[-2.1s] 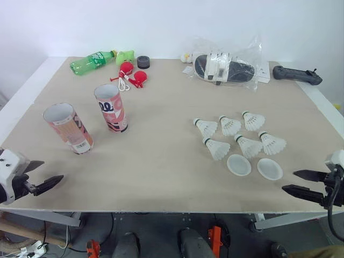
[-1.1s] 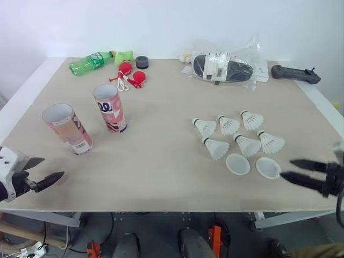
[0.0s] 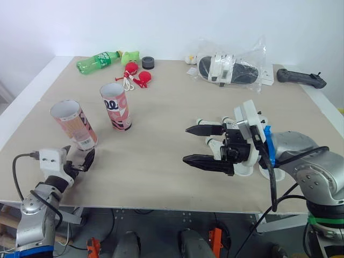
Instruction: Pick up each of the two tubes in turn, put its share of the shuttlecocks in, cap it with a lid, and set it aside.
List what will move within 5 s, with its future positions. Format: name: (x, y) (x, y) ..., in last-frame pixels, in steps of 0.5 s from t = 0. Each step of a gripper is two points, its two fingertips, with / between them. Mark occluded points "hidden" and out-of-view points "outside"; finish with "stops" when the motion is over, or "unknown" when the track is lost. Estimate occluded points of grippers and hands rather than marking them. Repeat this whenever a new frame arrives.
pink and orange tube: (75, 126) (79, 126) (83, 127) (87, 128) (131, 147) (142, 148) (143, 148) (145, 147) (148, 148) (150, 149) (150, 148)
white shuttlecock: (220, 149) (220, 149) (221, 149) (221, 149) (224, 151) (221, 149) (221, 149) (221, 149) (219, 147) (217, 146) (214, 142)
left gripper: (71, 145)/(95, 149) (75, 143)/(99, 148) (78, 140)/(103, 147) (82, 138)/(107, 147) (123, 155)/(131, 174) (128, 154)/(134, 173) (130, 153)/(135, 172) (131, 153)/(136, 171) (134, 152)/(138, 171) (136, 152)/(141, 170) (136, 151)/(141, 169)
right gripper: (185, 130)/(182, 159) (191, 131)/(188, 159) (197, 133)/(194, 159) (203, 134)/(199, 159) (217, 145)/(209, 167) (222, 148)/(205, 164) (221, 150)/(203, 164) (229, 154)/(211, 167) (223, 152)/(210, 159) (216, 150)/(210, 152) (214, 148)/(211, 150)

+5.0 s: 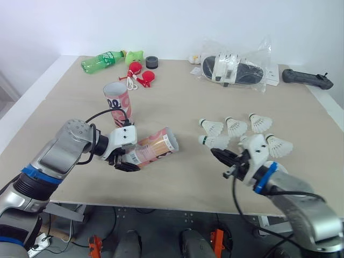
pink and orange tube: (150, 148) (156, 147) (157, 148) (159, 148) stops
white shuttlecock: (214, 142) (204, 132) (185, 136) (175, 138) (176, 140) hidden hidden hidden hidden hidden hidden
white shuttlecock: (211, 128) (211, 128) (211, 128) hidden (211, 127) (210, 127) (209, 125) (201, 124) (188, 131) (175, 138) hidden
left gripper: (136, 151)/(141, 169) (141, 150)/(147, 169) (143, 150)/(148, 169) (145, 151)/(151, 169) stops
right gripper: (214, 148)/(211, 150) (204, 141)/(202, 142) (190, 139)/(188, 142) (183, 131)/(180, 143) (202, 123)/(191, 143) (213, 127)/(197, 137) (203, 124)/(192, 129) (200, 123)/(196, 129) (191, 123)/(188, 138) (183, 123)/(180, 147) (254, 121)/(231, 133)

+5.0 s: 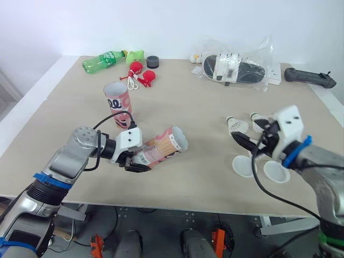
white shuttlecock: (255, 147) (255, 147) (255, 147) (253, 145) (247, 138) (238, 126) (215, 128) (190, 134) (178, 141) hidden hidden
right gripper: (254, 121)/(231, 133) (266, 148)/(242, 156) (250, 143)/(231, 151) (244, 139)/(233, 146) (240, 137)/(236, 141) (232, 130)/(229, 132) (211, 134)/(209, 136) (190, 135)/(190, 144) (192, 126)/(194, 137) (181, 135)/(182, 138) (178, 136)/(179, 139)

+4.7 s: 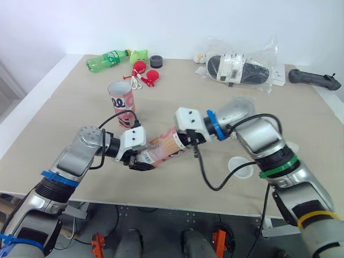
pink and orange tube: (163, 147) (166, 145) (169, 143) (171, 143) (173, 143) stops
left gripper: (149, 150)/(155, 168) (152, 149)/(159, 167) (156, 148)/(163, 166) (161, 147)/(169, 165) (167, 147)/(176, 165) (173, 146)/(183, 164) stops
right gripper: (171, 142)/(172, 145) (183, 131)/(184, 135) (195, 121)/(195, 124) (202, 117)/(202, 121) (208, 116)/(208, 119) (214, 114)/(214, 118) (226, 126)/(226, 132) (239, 142)/(239, 150) (237, 145)/(238, 154) (235, 148)/(237, 159) (233, 153)/(234, 157)

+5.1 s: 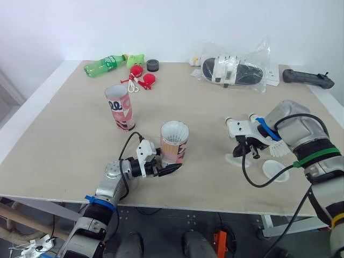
white round lid: (238, 160) (236, 157) (204, 107) (181, 116) (176, 121) (177, 125) (177, 127) (177, 131) stops
right gripper: (233, 154)/(234, 156) (231, 149)/(232, 152) (199, 96)/(199, 99) (173, 101)/(174, 105) (168, 107)/(170, 111) (171, 111)/(172, 115) (173, 114)/(174, 119) (173, 119)/(174, 123) (166, 103)/(178, 131) (168, 107)/(172, 115) (170, 132)/(172, 135)

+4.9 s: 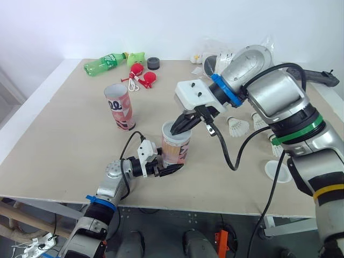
pink and orange tube: (176, 145) (176, 145) (176, 145) (172, 147) (166, 149) (160, 149) (151, 149) (142, 149) (140, 148) (201, 107) (285, 89)
white round lid: (177, 131) (177, 132) (177, 132) (172, 134) (165, 135) (159, 134) (150, 135) (140, 135) (138, 134) (209, 87) (263, 51)
left gripper: (174, 148)/(184, 164) (174, 148)/(184, 164) (175, 149)/(184, 165) (169, 151)/(178, 169) (163, 153)/(170, 174) (149, 155)/(156, 176) (136, 157)/(144, 178) (132, 158)/(141, 178) (132, 158)/(141, 178) (149, 141)/(159, 162) (177, 122)/(188, 143)
right gripper: (170, 131)/(172, 134) (171, 133)/(173, 137) (173, 97)/(178, 123) (179, 118)/(178, 144) (185, 153)/(176, 174) (171, 152)/(163, 172) (156, 152)/(150, 173) (148, 152)/(143, 173) (148, 153)/(142, 171) (203, 122)/(189, 133) (281, 107)/(262, 111)

